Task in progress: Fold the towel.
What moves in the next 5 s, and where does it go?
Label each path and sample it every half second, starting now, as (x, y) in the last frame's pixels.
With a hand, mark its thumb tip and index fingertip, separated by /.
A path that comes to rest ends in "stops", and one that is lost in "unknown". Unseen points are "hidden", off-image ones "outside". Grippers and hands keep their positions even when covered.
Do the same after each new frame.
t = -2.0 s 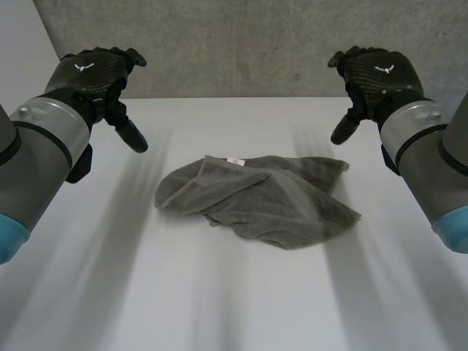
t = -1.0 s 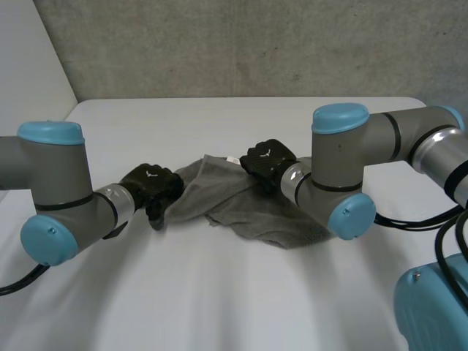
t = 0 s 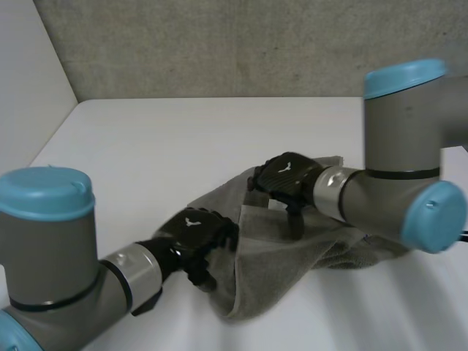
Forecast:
gray towel: (284, 232) (284, 235) (303, 218) (293, 138) (284, 59) (251, 123) (218, 188) (228, 183) (231, 181) (225, 152) (217, 117)
left hand: (211, 287)/(233, 247) (166, 264)/(187, 207) (207, 255)/(231, 201) (183, 144)/(200, 107) (159, 33)/(168, 13) (153, 129)/(165, 100) (147, 226)/(162, 186) (135, 231)/(148, 202) (124, 228)/(138, 199) (108, 186)/(121, 156) (91, 136)/(101, 104)
right hand: (297, 236)/(250, 189) (263, 234)/(237, 214) (314, 170)/(299, 146) outside outside outside (347, 206)/(334, 190) (378, 192)/(370, 177) (385, 188)/(376, 174) (377, 162)/(365, 143) (367, 130)/(351, 106)

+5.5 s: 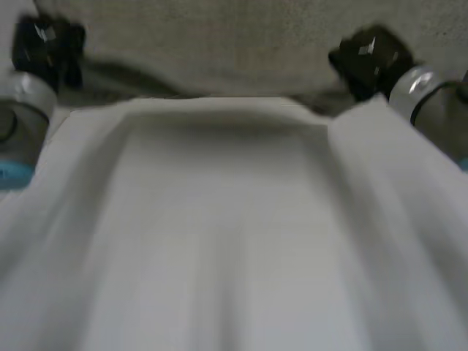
gray towel: (208, 82) (226, 158) (235, 193) (237, 191) (235, 194) (248, 196) (300, 203) (283, 206) (265, 209) (252, 212) (244, 214)
left hand: (74, 86)/(81, 53) (60, 159)/(77, 123) (91, 182)/(109, 154) (124, 170)/(142, 137) (123, 189)/(150, 128) (126, 216)/(149, 148) (127, 214)/(149, 144) (131, 218)/(154, 148) (135, 222)/(159, 153) (176, 215)/(194, 145) (201, 211)/(215, 140)
right hand: (357, 98)/(337, 69) (394, 146)/(373, 127) (387, 168)/(367, 152) (361, 174)/(339, 143) (358, 198)/(329, 149) (378, 210)/(360, 185) (375, 151)/(358, 124) (356, 181)/(336, 154) (337, 211)/(314, 183) (309, 221)/(277, 173) (292, 227)/(254, 167)

